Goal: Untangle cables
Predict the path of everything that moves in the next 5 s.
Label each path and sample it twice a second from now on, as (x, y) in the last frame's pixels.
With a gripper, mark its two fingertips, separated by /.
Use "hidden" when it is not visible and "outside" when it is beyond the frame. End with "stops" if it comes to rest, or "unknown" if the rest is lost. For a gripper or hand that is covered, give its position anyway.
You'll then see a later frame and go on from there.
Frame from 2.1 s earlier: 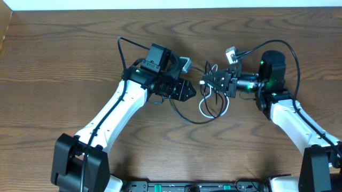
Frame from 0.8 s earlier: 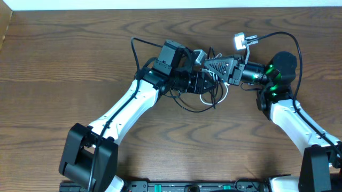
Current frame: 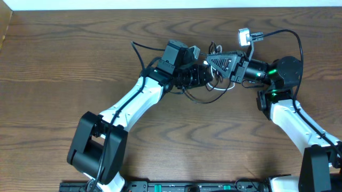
white cable: (219, 73) (209, 83) (200, 97) (213, 106) (228, 109) (215, 111) (212, 111) stops
long black USB cable: (204, 81) (196, 85) (197, 98) (220, 111) (233, 116) (236, 110) (234, 110) stops
coiled black cable: (215, 66) (211, 70) (179, 84) (179, 92) (158, 89) (136, 84) (149, 95) (157, 102) stops
robot's left gripper: (206, 79)/(212, 78) (192, 77)/(192, 77) (149, 84)/(150, 83) (140, 85)/(141, 84) (111, 81)/(112, 81) (104, 78)/(104, 77) (129, 80)/(139, 75) (156, 89)/(168, 87) (178, 100)/(190, 96) (181, 104)/(190, 99) (179, 108)/(188, 102)
robot's right gripper: (207, 59)/(207, 59) (209, 61)/(209, 61) (229, 88)/(229, 88) (275, 112)/(275, 112) (300, 122)/(300, 122) (290, 110)/(290, 110) (280, 106)/(280, 106) stops

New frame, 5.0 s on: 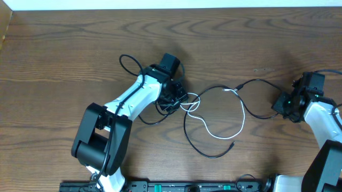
white cable: (211, 111) (212, 110) (186, 90) (153, 82) (150, 85) (168, 94) (177, 99) (183, 96) (197, 86) (215, 67) (201, 76)
long black USB cable: (232, 110) (232, 110) (225, 100) (222, 99) (210, 91) (200, 85) (202, 86) (205, 89) (201, 88) stops
coiled black cable: (157, 103) (159, 102) (148, 95) (137, 92) (134, 93) stops
robot's left gripper: (179, 108)/(188, 102) (185, 101)/(185, 101) (150, 61)/(151, 60) (102, 54)/(103, 53) (122, 55)/(122, 54) (176, 68)/(177, 68) (194, 79)/(194, 79) (194, 79)/(195, 79) (215, 56)/(215, 57) (220, 43)/(221, 42) (220, 41)/(220, 41)
robot's right gripper: (279, 107)/(279, 107) (278, 108)/(278, 108) (283, 112)/(283, 112) (290, 117)/(290, 117) (272, 97)/(272, 97) (229, 95)/(243, 94) (236, 115)/(250, 118) (218, 121)/(230, 126) (213, 97)/(219, 96) (207, 86)/(218, 84) (187, 94)/(198, 87)

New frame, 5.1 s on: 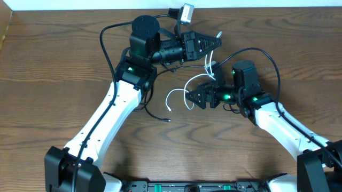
white cable: (198, 78) (197, 85) (183, 94) (184, 95) (184, 98) (191, 99) (222, 49) (302, 33) (330, 99) (332, 103) (333, 109)
robot's left gripper: (220, 42)/(220, 41) (206, 55)/(207, 55) (189, 64)/(190, 64) (188, 69)/(189, 68) (190, 70)/(190, 69) (164, 84)/(173, 79) (146, 92)/(156, 88) stops
robot's right gripper: (186, 95)/(197, 88) (199, 100)/(213, 97) (194, 101)/(210, 93) (184, 98)/(195, 85) (187, 93)/(187, 93) (199, 93)/(199, 93) (247, 19)/(247, 19) outside outside outside (336, 70)/outside

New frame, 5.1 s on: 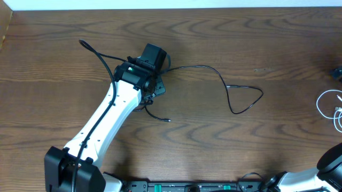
long black USB cable: (204, 88) (204, 88) (213, 85) (238, 75) (262, 71) (285, 72) (272, 72) (252, 78) (248, 78) (251, 76) (258, 80)
robot's right gripper: (331, 71)/outside (278, 84)/(298, 99) (239, 92)/(250, 94) (282, 45)/(282, 45) outside outside (264, 62)/(264, 62) (239, 82)/(242, 82) (224, 86)/(235, 84) (220, 101)/(237, 94) (229, 100)/(229, 100)

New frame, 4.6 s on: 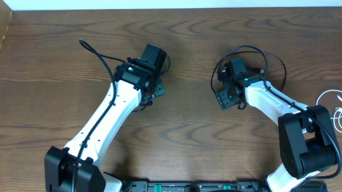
long black USB cable: (251, 76) (261, 82) (276, 87) (296, 92) (295, 89) (295, 89) (295, 89) (295, 89) (293, 92) (292, 82) (298, 71)
robot's right gripper: (221, 101)/(236, 95) (229, 101)/(229, 101) (251, 93)/(251, 93) (331, 76)/(331, 76) (337, 88)/outside (292, 113)/(306, 128) (287, 116)/(300, 137) (297, 120)/(301, 131) (295, 131)/(297, 135) (300, 118)/(300, 118) outside

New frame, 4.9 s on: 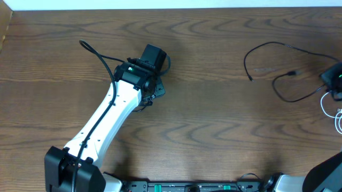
white cable: (335, 111) (336, 111) (340, 116) stops
long black USB cable: (293, 68) (321, 83) (330, 98) (330, 104) stops
coiled black cable: (134, 93) (134, 93) (134, 93) (134, 93) (134, 93) (134, 93) (135, 93) (143, 89) (164, 78) (180, 74) (190, 78)
robot's left gripper: (144, 94)/(155, 91) (144, 94)/(155, 91) (144, 95)/(155, 91) (144, 95)/(155, 91) (133, 90)/(144, 87) (144, 89)/(155, 87) (146, 94)/(156, 92) (151, 93)/(154, 93) (155, 89)/(156, 89) (187, 69)/(188, 69) (191, 72)/(192, 72)
robot's right gripper: (335, 77)/(335, 77) outside outside (337, 71)/outside (260, 67)/(277, 73) (251, 75)/(269, 79) (252, 76)/(271, 79) (253, 76)/(271, 80) (253, 77)/(272, 80) (253, 76)/(272, 79) (243, 76)/(261, 78)

